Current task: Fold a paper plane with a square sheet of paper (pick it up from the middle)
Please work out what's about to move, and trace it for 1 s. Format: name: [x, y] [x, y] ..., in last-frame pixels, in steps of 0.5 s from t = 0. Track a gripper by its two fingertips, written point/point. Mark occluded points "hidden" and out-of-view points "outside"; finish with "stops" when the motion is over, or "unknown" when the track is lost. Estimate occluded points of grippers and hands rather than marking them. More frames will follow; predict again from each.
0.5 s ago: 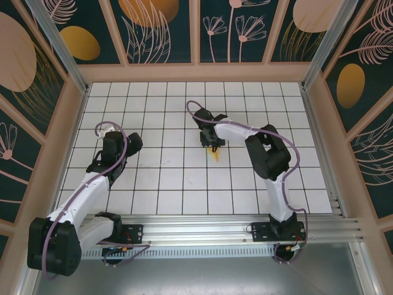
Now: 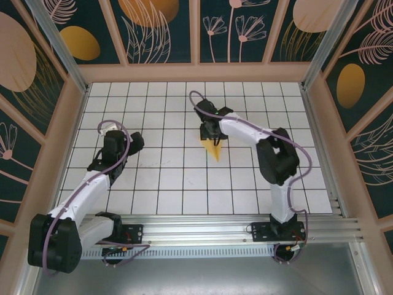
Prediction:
robot's left gripper: [116, 145]/[136, 137] [104, 141]/[126, 136] [104, 138]/[126, 134]
robot's right gripper: [207, 135]/[220, 134] [269, 119]/[290, 125] [262, 136]/[282, 138]

